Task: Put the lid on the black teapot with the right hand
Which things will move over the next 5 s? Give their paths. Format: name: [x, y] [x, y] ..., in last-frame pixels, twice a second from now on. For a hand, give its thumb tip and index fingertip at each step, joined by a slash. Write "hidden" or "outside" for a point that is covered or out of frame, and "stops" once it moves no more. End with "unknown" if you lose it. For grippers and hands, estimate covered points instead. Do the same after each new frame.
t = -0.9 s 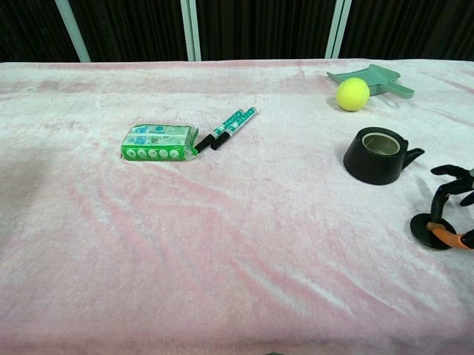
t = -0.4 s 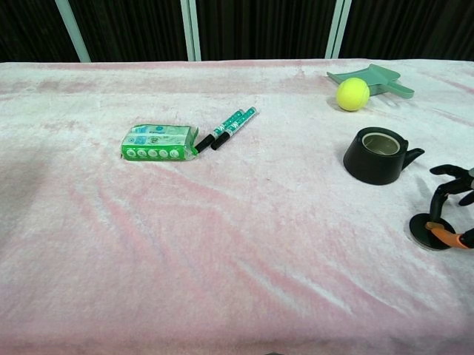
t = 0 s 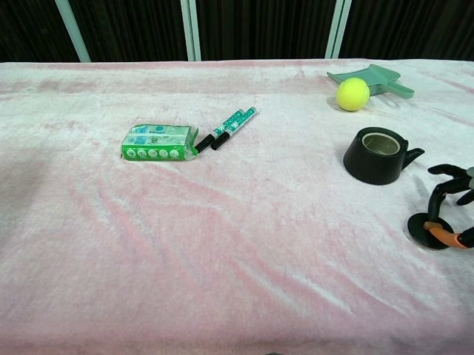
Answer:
black teapot lid with wooden knob: [430, 231] [430, 217] [443, 174] [435, 104] [421, 104] [412, 118] [401, 126] [391, 130] [387, 136] [384, 140] [383, 142]
right five-fingered robot hand: [432, 230]/[433, 220] [432, 217]/[432, 207] [447, 172]/[447, 161] [438, 99]/[436, 90] [422, 98]/[421, 92] [412, 113]/[412, 107] [401, 121]/[401, 116] [390, 126]/[391, 120] [387, 131]/[388, 125] [384, 135]/[384, 129] [384, 138]/[384, 133]

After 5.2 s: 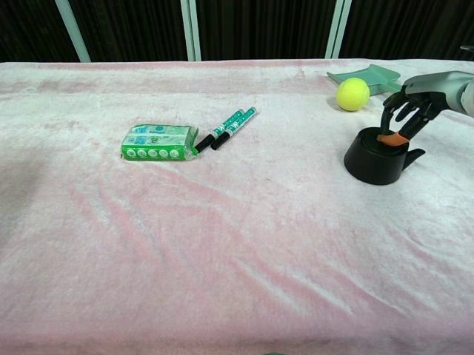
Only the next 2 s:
right five-fingered robot hand: [384, 140]/[384, 134] [384, 142]/[384, 134] [392, 137]/[389, 117] [417, 106]/[407, 50] outside

